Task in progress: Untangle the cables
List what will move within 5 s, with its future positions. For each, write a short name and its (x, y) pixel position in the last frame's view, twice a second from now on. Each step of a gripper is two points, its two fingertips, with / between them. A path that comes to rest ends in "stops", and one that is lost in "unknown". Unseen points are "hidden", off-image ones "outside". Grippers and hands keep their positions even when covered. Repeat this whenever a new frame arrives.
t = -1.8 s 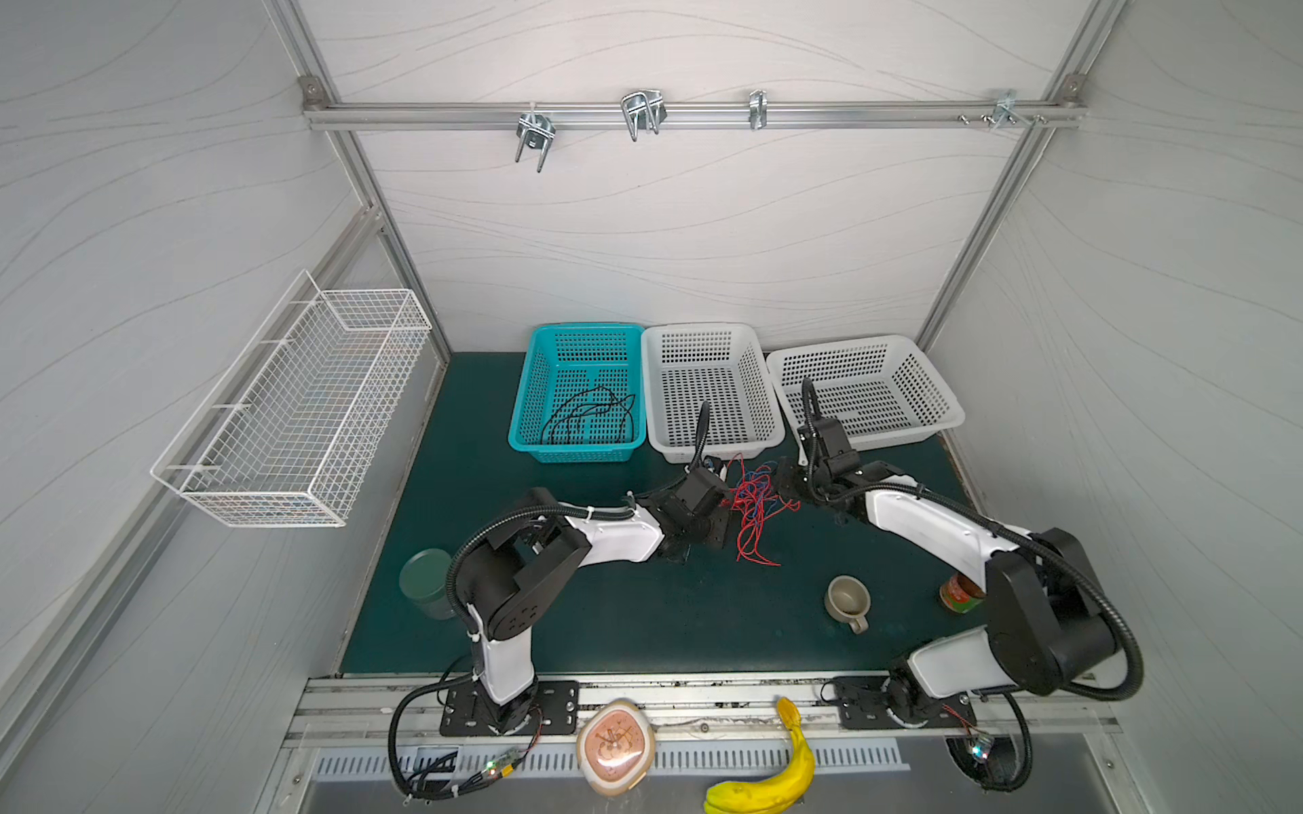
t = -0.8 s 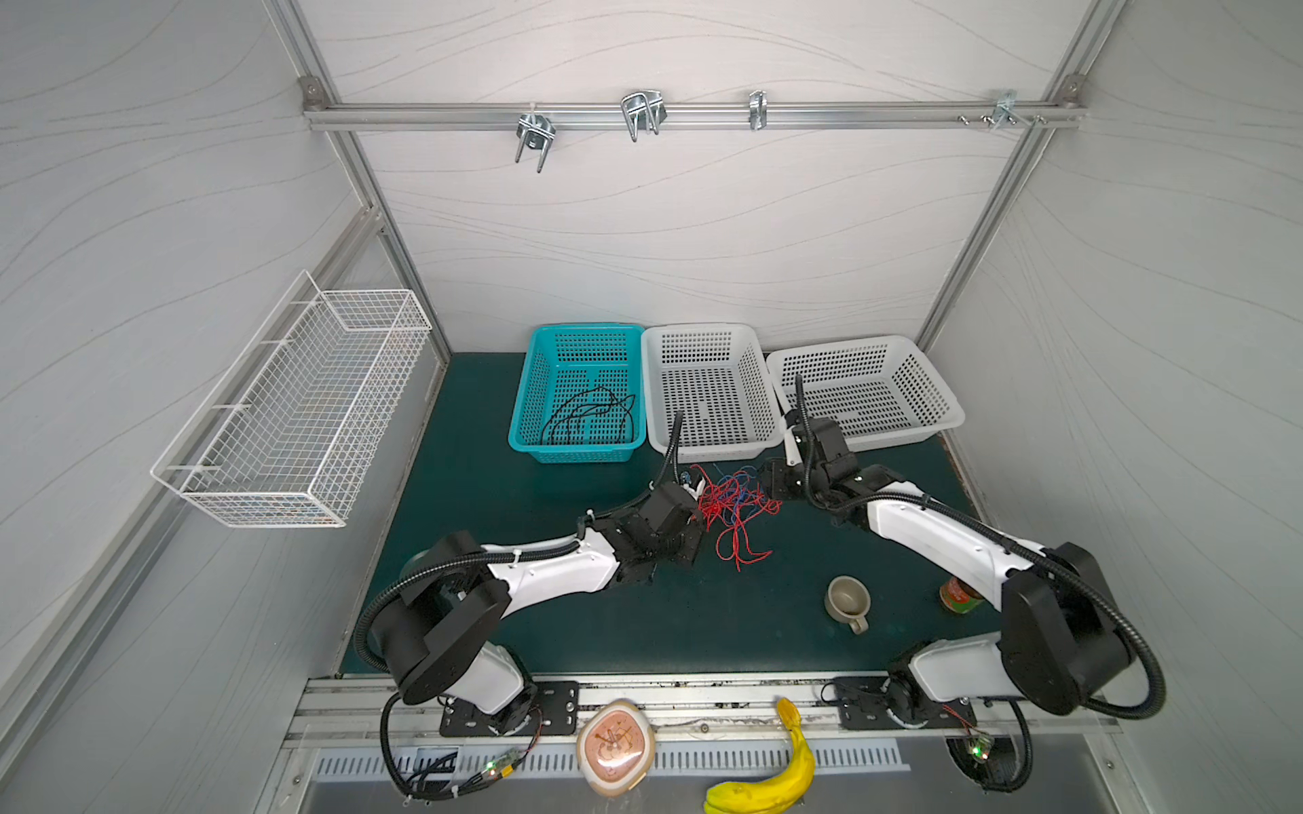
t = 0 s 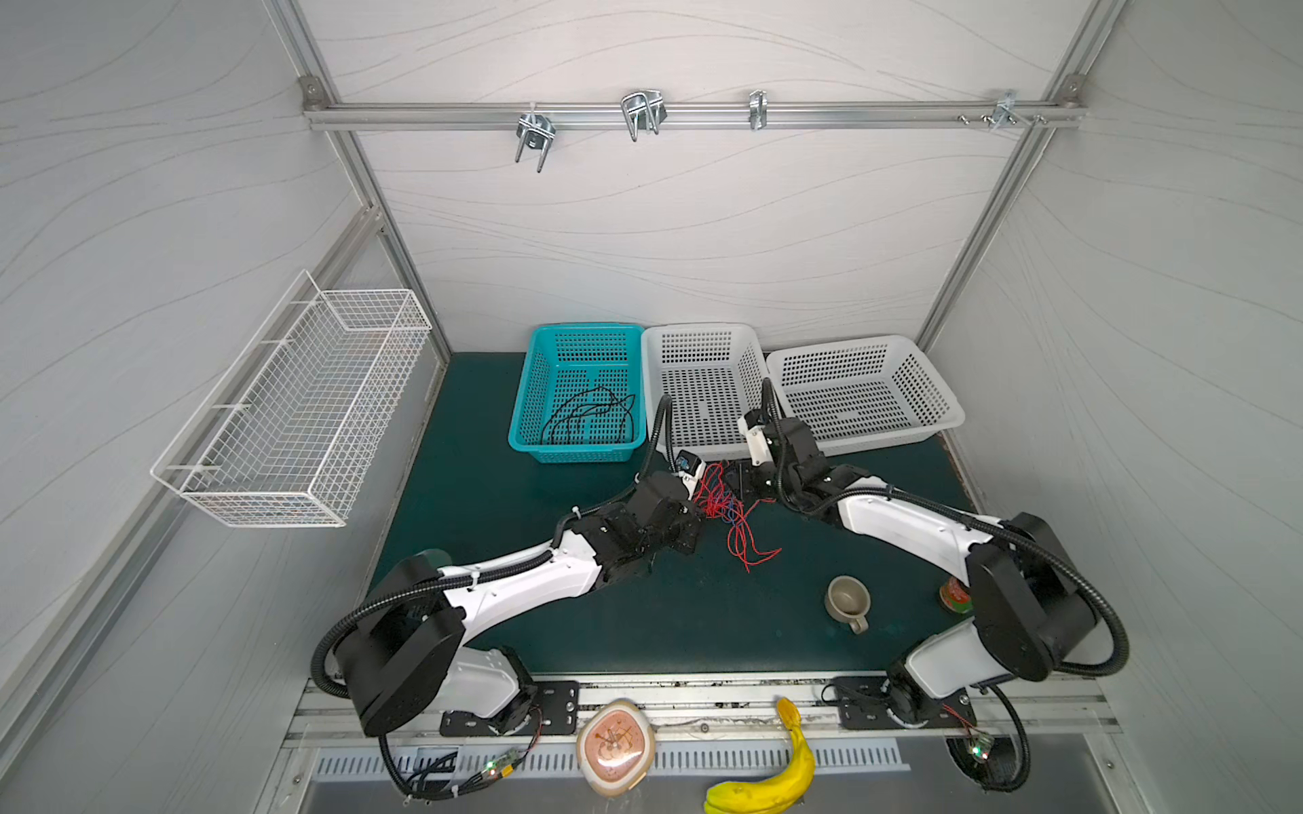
long red cable: (731, 511) (737, 508) (745, 502) (715, 483) (713, 485) (716, 485) (717, 486) (718, 488) (728, 497) (736, 506) (740, 503)
left gripper: (704, 513)/(698, 523) (677, 482)/(672, 490) (652, 457)/(648, 464) (659, 459)/(655, 465) (658, 468)/(654, 474) (675, 475)/(671, 492) (678, 480)/(672, 502) (681, 466)/(672, 496) (694, 446)/(686, 472) (712, 458)/(704, 480) (723, 464)/(711, 485)
right gripper: (729, 478)/(735, 497) (741, 478)/(746, 495) (743, 473)/(747, 485) (730, 439)/(734, 448) (733, 420)/(736, 428) (740, 429)/(744, 438) (750, 433)/(752, 441) stops

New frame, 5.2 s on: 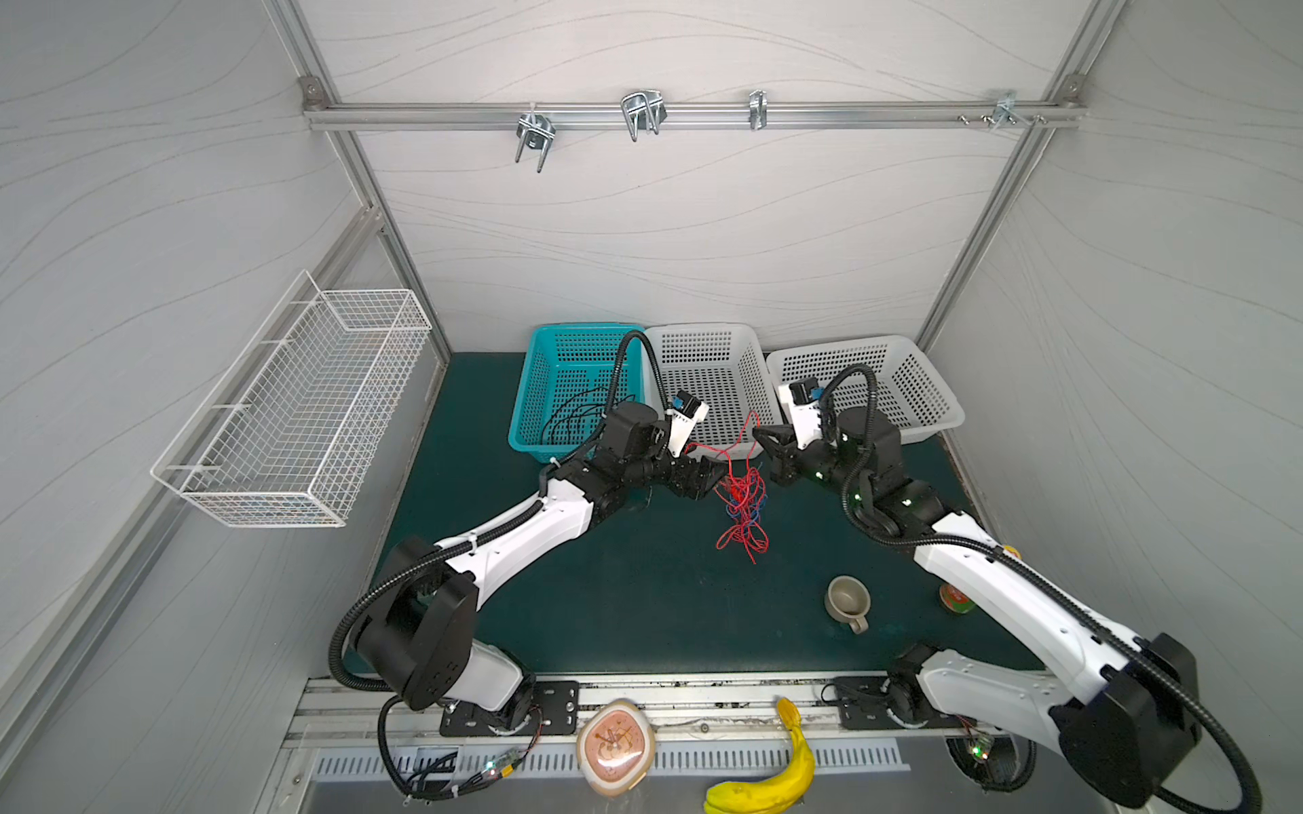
long red cable: (741, 501) (731, 497) (731, 492) (733, 486) (732, 486) (731, 484) (728, 479) (729, 476) (726, 486) (709, 498) (697, 507)
short red cable: (743, 511) (733, 506) (734, 501) (737, 497) (736, 496) (734, 494) (733, 488) (739, 483) (739, 492) (719, 508) (705, 519)
blue cable: (747, 513) (742, 509) (743, 501) (745, 495) (745, 494) (744, 492) (748, 485) (764, 475) (778, 463) (774, 454) (767, 446)
blue cable: (743, 515) (738, 509) (739, 501) (741, 495) (740, 494) (738, 492) (738, 485) (744, 479) (742, 488) (720, 504) (705, 515)
left gripper: (727, 466)/(713, 486) (719, 463)/(710, 477) (713, 460)/(708, 470) (711, 460)/(706, 468) (710, 460)/(706, 468) (708, 460)/(704, 468) (702, 461)/(698, 469) (688, 466)/(684, 474) (676, 475)/(672, 483) (669, 480)/(665, 489) (664, 485)/(660, 493)
right gripper: (753, 427)/(755, 435) (746, 430)/(748, 438) (762, 439)/(766, 454) (777, 457)/(784, 479) (758, 483)/(766, 504) (743, 485)/(751, 501) (754, 485)/(759, 496) (784, 482)/(786, 492) (805, 475)/(807, 485) (799, 462)/(801, 472) (788, 450)/(791, 460)

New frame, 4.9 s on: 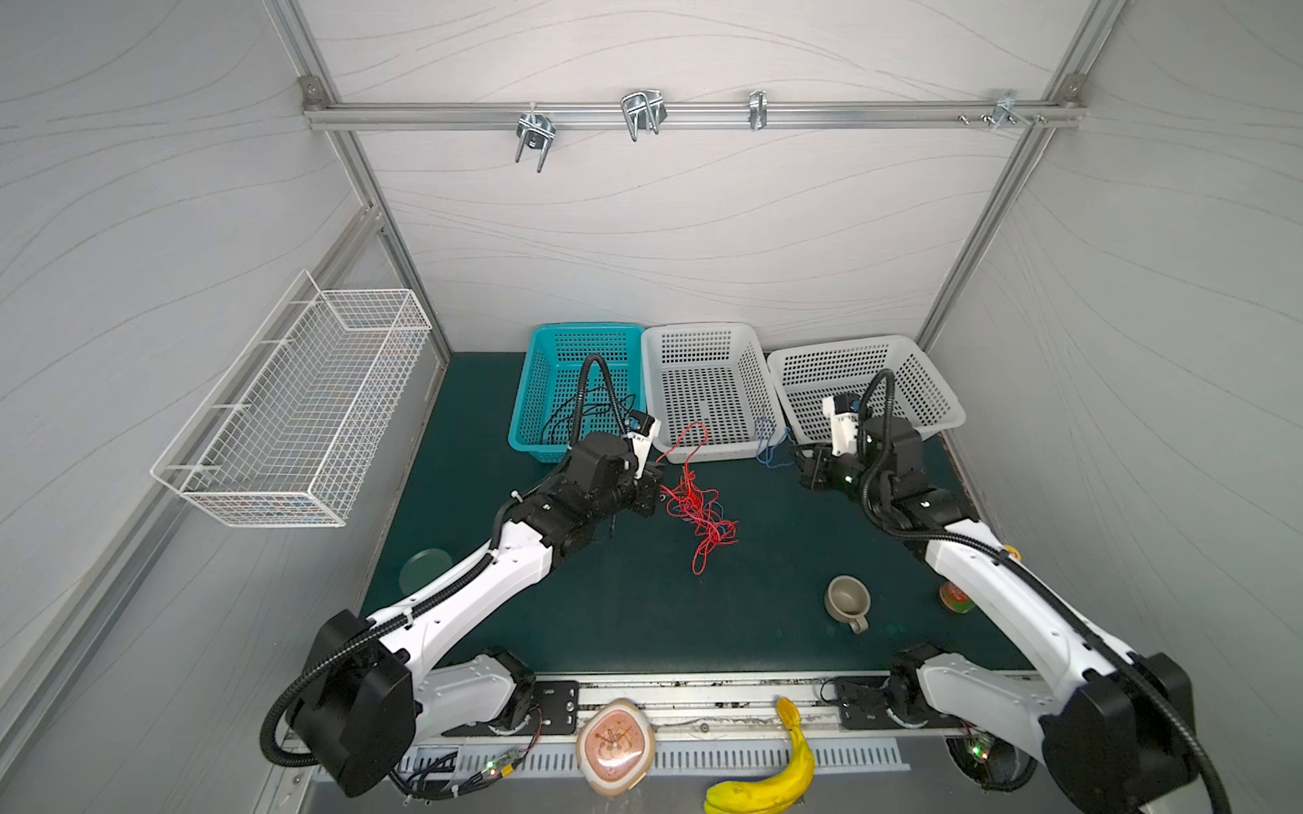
blue cable: (772, 448) (756, 442) (740, 437) (725, 431) stops
left gripper: (664, 484)/(660, 492) (664, 485)/(660, 493) (664, 486)/(660, 494) (664, 486)/(660, 495) (652, 491)/(646, 501) (646, 494)/(639, 511) (647, 495)/(641, 511) stops
right gripper: (794, 452)/(796, 462) (772, 444)/(776, 456) (751, 437)/(755, 450) (729, 429)/(735, 444) (724, 475)/(732, 493) (733, 488)/(739, 506) (736, 488)/(742, 506) (735, 486)/(741, 505) (717, 490)/(725, 509) (706, 492)/(715, 511) (700, 503)/(708, 517)

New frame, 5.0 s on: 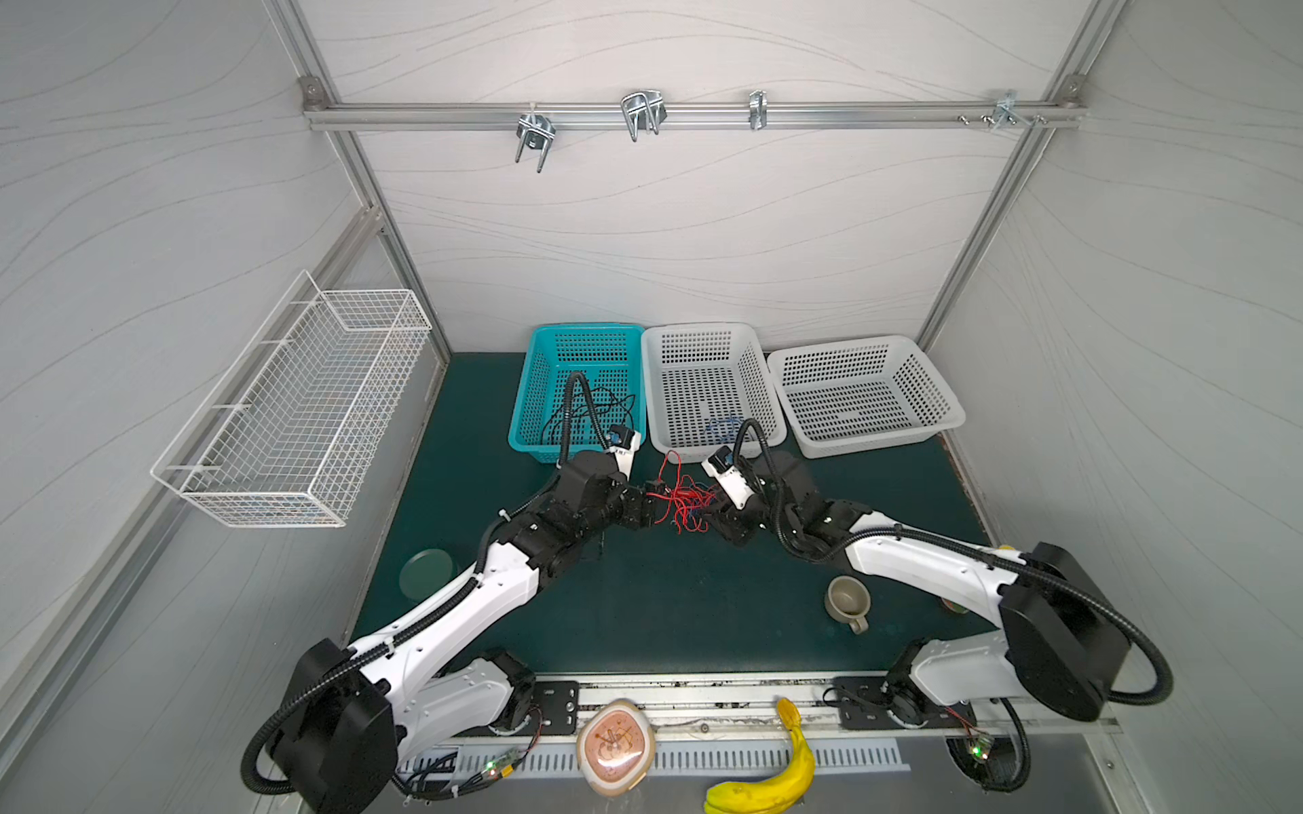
short red cable: (692, 509) (714, 517) (727, 517) (738, 493) (792, 454) (841, 403) (834, 372) (833, 397) stops
right gripper: (700, 503)/(708, 517) (697, 496)/(703, 507) (698, 488)/(704, 496) (726, 463)/(730, 471) (779, 428)/(783, 436) (829, 388)/(831, 398) (816, 366)/(818, 376) (818, 386)/(822, 398) (820, 389)/(826, 406) (789, 399)/(795, 419) (742, 462)/(749, 480)

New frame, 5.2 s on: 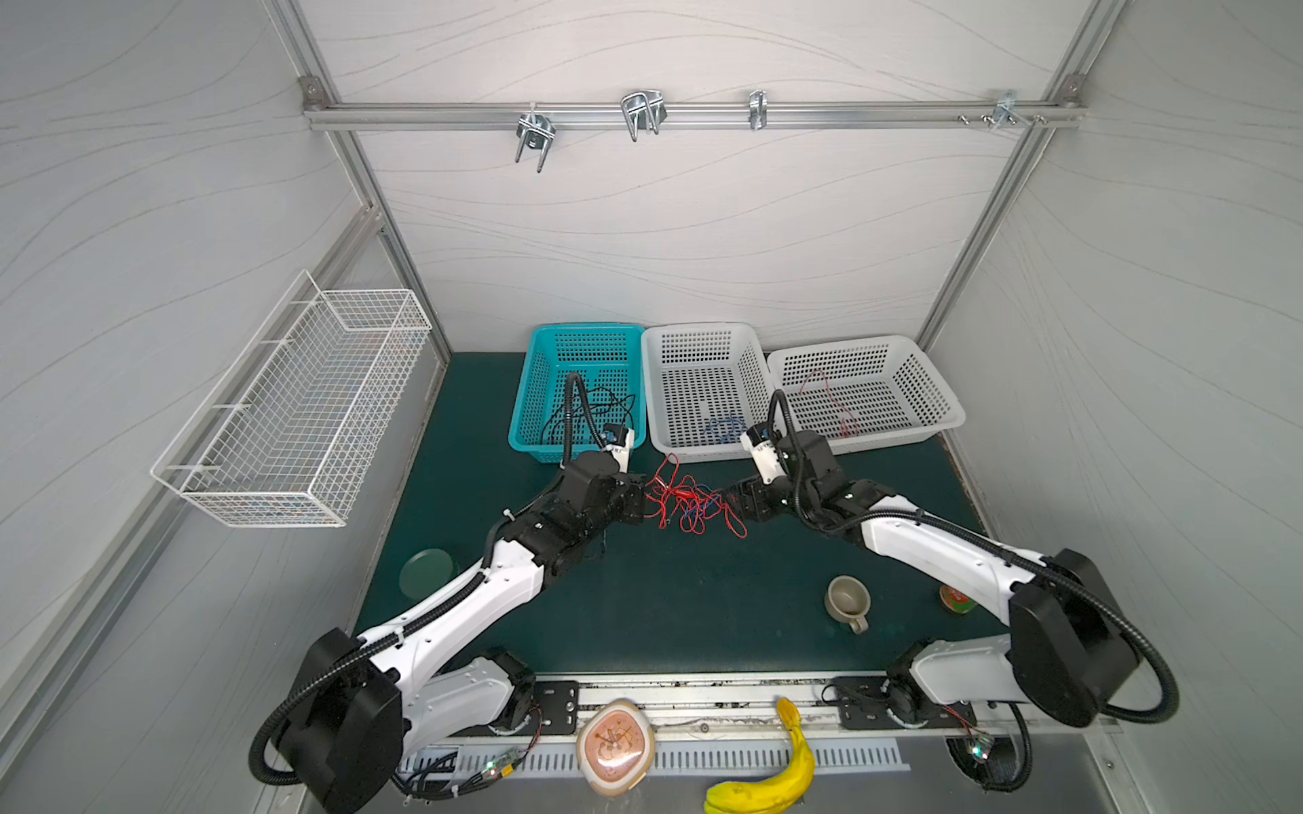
long red cable: (690, 503) (690, 503) (700, 503) (723, 501) (709, 505) (702, 514) stops
blue cable: (698, 503) (698, 503) (717, 507) (766, 539) (745, 535) (735, 544) (723, 552) (713, 544) (704, 539) stops
left gripper: (649, 490)/(645, 501) (645, 490)/(641, 501) (641, 488)/(637, 499) (637, 488)/(633, 499) (665, 479)/(659, 503) (696, 488)/(689, 512) (699, 476)/(691, 499) (703, 471)/(693, 492) (698, 465)/(689, 485) (691, 467)/(681, 488) (685, 478)/(677, 494)
right gripper: (723, 490)/(731, 507) (733, 507)/(739, 517) (753, 484)/(757, 495) (780, 458)/(784, 466) (753, 458)/(757, 466) (726, 467)/(728, 475) (716, 473)/(718, 481) (711, 473)/(713, 484) (709, 470)/(711, 485) (715, 474)/(720, 490) (713, 496)/(723, 514)

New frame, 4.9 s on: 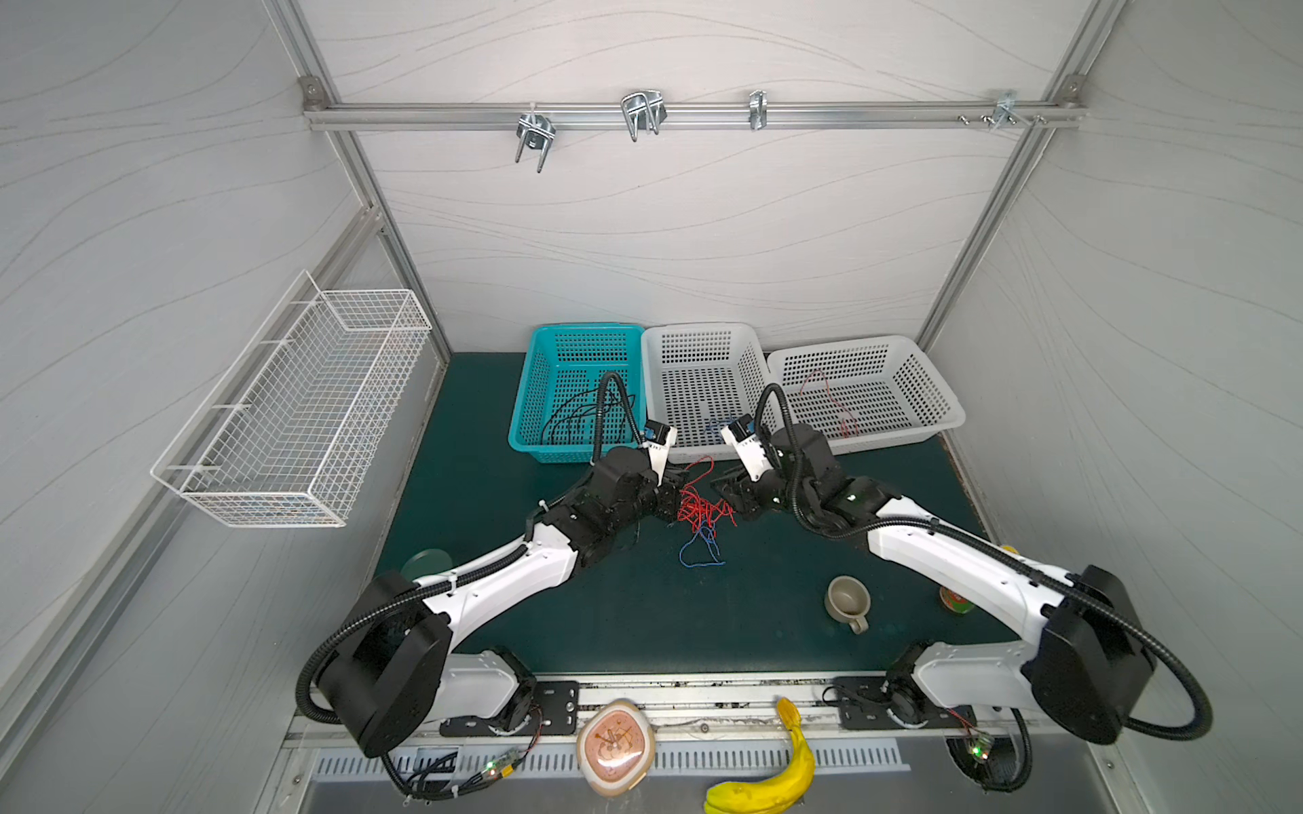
blue cable: (700, 547) (698, 547) (698, 545) (706, 521) (725, 509) (727, 535) (727, 549) (720, 546) (715, 531) (718, 503) (723, 484)
right gripper: (715, 484)/(725, 503) (706, 543)/(717, 562) (696, 558)/(706, 572) (715, 533)/(723, 543) (729, 519)/(737, 531) (731, 545)/(741, 560) (729, 551)/(741, 566) (726, 546)/(734, 561) (723, 531)/(731, 543) (727, 506)/(734, 518) (733, 495)/(739, 507)

